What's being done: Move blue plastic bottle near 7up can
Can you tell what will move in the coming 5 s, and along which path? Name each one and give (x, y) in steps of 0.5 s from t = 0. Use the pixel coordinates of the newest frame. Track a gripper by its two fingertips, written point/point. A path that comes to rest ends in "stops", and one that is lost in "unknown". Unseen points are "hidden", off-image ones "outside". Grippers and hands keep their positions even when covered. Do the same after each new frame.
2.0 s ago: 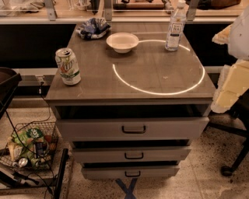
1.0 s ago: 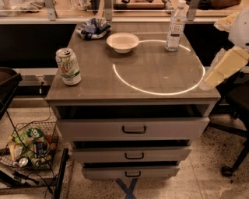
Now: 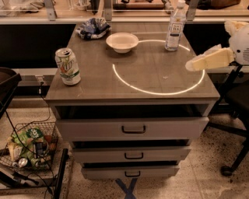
robot gripper: (187, 66)/(226, 24) (185, 59)/(228, 21) (182, 51)/(231, 18) (180, 42)/(231, 14) (177, 30)/(228, 5) (173, 27)/(220, 6) (172, 24)/(214, 7) (171, 24)/(211, 9) (170, 27)/(209, 14) (168, 26)/(205, 15) (165, 24)/(200, 16)

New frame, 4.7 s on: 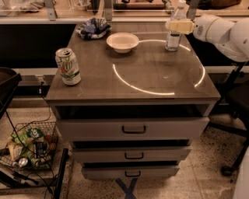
clear plastic bottle with blue label: (176, 27) (176, 27) (176, 27) (176, 27) (175, 27) (174, 27) (173, 27) (173, 25) (171, 17) (169, 14) (166, 19)
robot gripper: (167, 25)/(203, 15) (164, 24)/(199, 16) (161, 25)/(195, 17) (161, 25)/(190, 17) (163, 24)/(182, 18) (165, 23)/(176, 19) (165, 23)/(174, 19) (165, 21)/(174, 17) (163, 13)/(172, 9) (160, 9)/(170, 4) (155, 14)/(165, 8)

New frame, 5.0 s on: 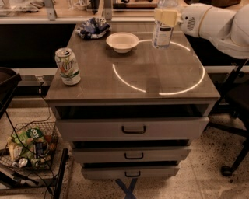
clear plastic bottle with blue label: (166, 19) (150, 32) (135, 45) (121, 54) (110, 57) (100, 59) (95, 59) (94, 59) (95, 59) (93, 59) (92, 59)
robot gripper: (155, 14)/(165, 8) (139, 28)/(147, 20) (123, 43)/(130, 33) (109, 53)/(115, 42) (98, 56)/(103, 45) (87, 58)/(92, 47) (83, 59)/(87, 47) (82, 58)/(87, 47) (83, 58)/(88, 47) (82, 58)/(86, 47) (79, 59)/(85, 45)

